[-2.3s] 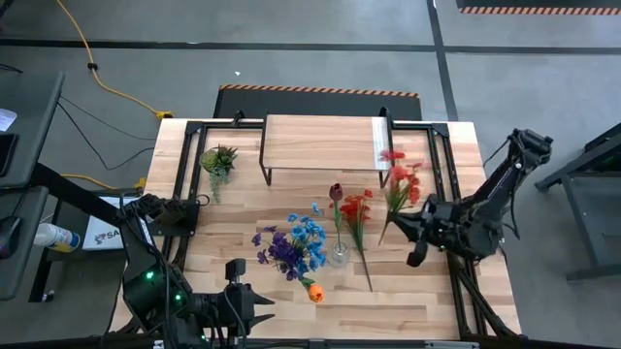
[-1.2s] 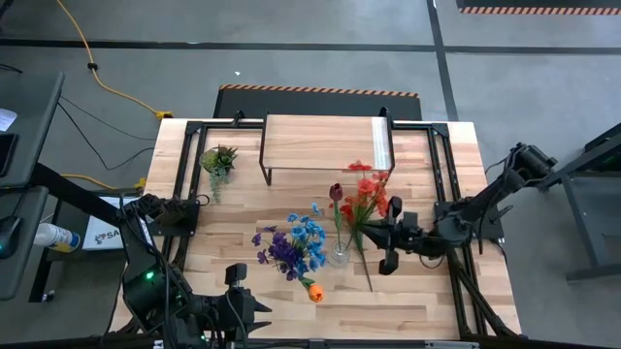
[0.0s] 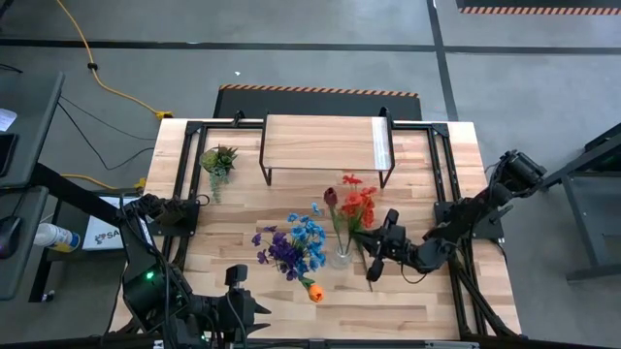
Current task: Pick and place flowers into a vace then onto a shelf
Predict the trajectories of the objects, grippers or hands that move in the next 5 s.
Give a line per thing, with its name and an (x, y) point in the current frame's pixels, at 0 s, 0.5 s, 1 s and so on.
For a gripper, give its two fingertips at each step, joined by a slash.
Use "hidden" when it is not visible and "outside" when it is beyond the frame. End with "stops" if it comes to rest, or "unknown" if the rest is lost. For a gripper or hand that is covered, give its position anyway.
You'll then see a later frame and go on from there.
red flower bunch: (353, 213) (355, 215) (354, 217) (350, 223) (347, 232) stops
robot's right gripper: (351, 232)/(351, 232) (354, 234)/(354, 234) (353, 237)/(353, 237) (351, 243)/(351, 243) (347, 248)/(349, 239) (350, 254)/(352, 243) (355, 261)/(356, 249) (357, 265)/(357, 254) (375, 257)/(375, 247) (373, 250)/(377, 244) (363, 234)/(368, 229)

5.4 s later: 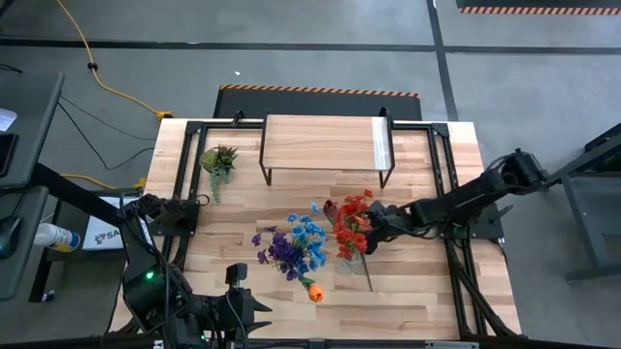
red flower bunch: (356, 221) (356, 222) (358, 222) (360, 222) (363, 221) (364, 222) (365, 219) (362, 215) (360, 214) (359, 212) (374, 205)
robot's right gripper: (359, 234)/(364, 229) (356, 238)/(361, 233) (363, 236)/(367, 233) (373, 233)/(375, 232) (379, 231)/(379, 231) (380, 233)/(380, 233) (379, 227)/(379, 227) (372, 227)/(372, 227) (369, 224)/(369, 224) (368, 223)/(368, 223) (382, 216)/(382, 216)

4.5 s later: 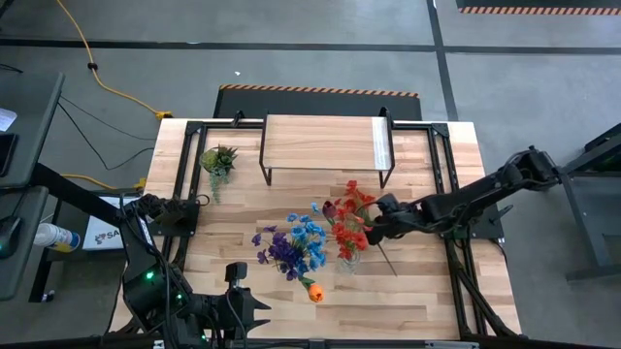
red flower bunch: (359, 212) (374, 205) (382, 205) (391, 222) (404, 221) (414, 209) (412, 174) (415, 165) (442, 217) (425, 260) (424, 242)
robot's right gripper: (368, 223)/(368, 223) (382, 216)/(382, 216) (392, 215)/(392, 215) (404, 232)/(404, 232) (419, 244)/(419, 244) (433, 220)/(433, 220) (429, 189)/(429, 189) (434, 184)/(434, 184) (458, 227)/(458, 227) (445, 257)/(445, 257) (435, 245)/(435, 245)

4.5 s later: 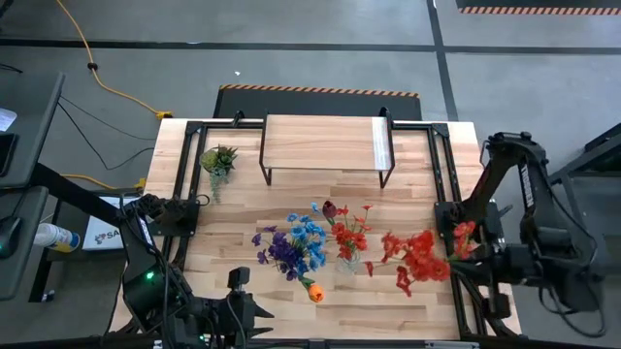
red flower bunch: (425, 260) (424, 242) (426, 221) (428, 197) (424, 185) (416, 186) (408, 187) (404, 175) (400, 165) (404, 156) (412, 145)
robot's right gripper: (445, 257)/(445, 257) (435, 245)/(435, 245) (441, 216)/(441, 216) (443, 192)/(443, 192) (437, 180)/(437, 180) (430, 195)/(430, 195) (422, 192)/(422, 192) (417, 183)/(417, 183) (412, 176)/(412, 176) (415, 171)/(415, 171) (425, 159)/(425, 159)

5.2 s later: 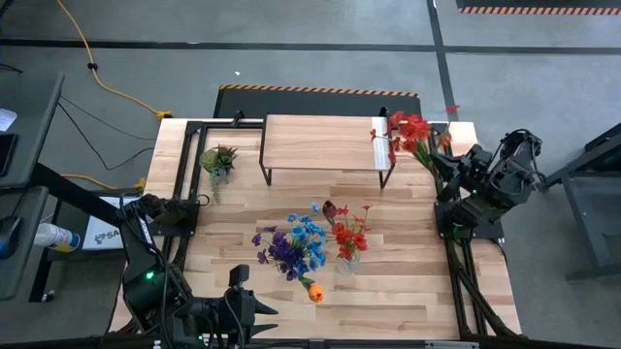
red flower bunch: (417, 140) (422, 137) (473, 151) (506, 199) (468, 216) (448, 232) (423, 239) (398, 246) (377, 250) (364, 248) (361, 249)
robot's left gripper: (277, 313)/(277, 328) (279, 306)/(279, 321) (281, 300)/(282, 315) (281, 300)/(282, 315) (281, 302)/(281, 316) (280, 304)/(281, 319) (280, 303)/(280, 318) (277, 312)/(277, 327) stops
robot's right gripper: (429, 154)/(429, 154) (433, 151)/(433, 151) (461, 154)/(461, 154) (477, 183)/(477, 183) (440, 206)/(440, 206) (426, 222)/(426, 222) (402, 239)/(402, 239) (379, 244)/(379, 244) (375, 244)/(375, 244) (365, 247)/(365, 247) (363, 245)/(363, 245)

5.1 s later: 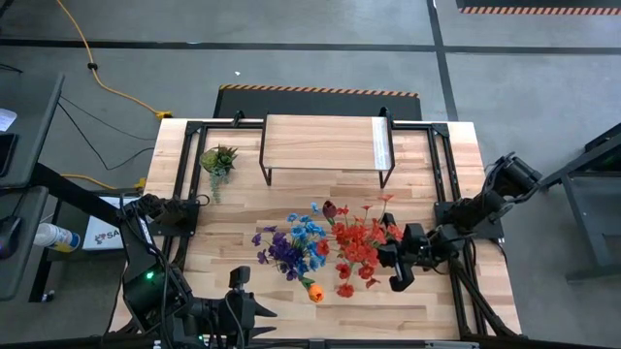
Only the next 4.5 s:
red flower bunch: (361, 249) (356, 248) (350, 246) (353, 247) (357, 249) (359, 255) (356, 260) (353, 264) stops
robot's right gripper: (362, 244)/(362, 244) (361, 241)/(361, 241) (353, 245)/(353, 245) (354, 242)/(354, 242) (359, 247)/(359, 247) (360, 251)/(360, 251) (360, 252)/(360, 252) (361, 256)/(360, 251) (366, 260)/(366, 254) (382, 261)/(382, 254)

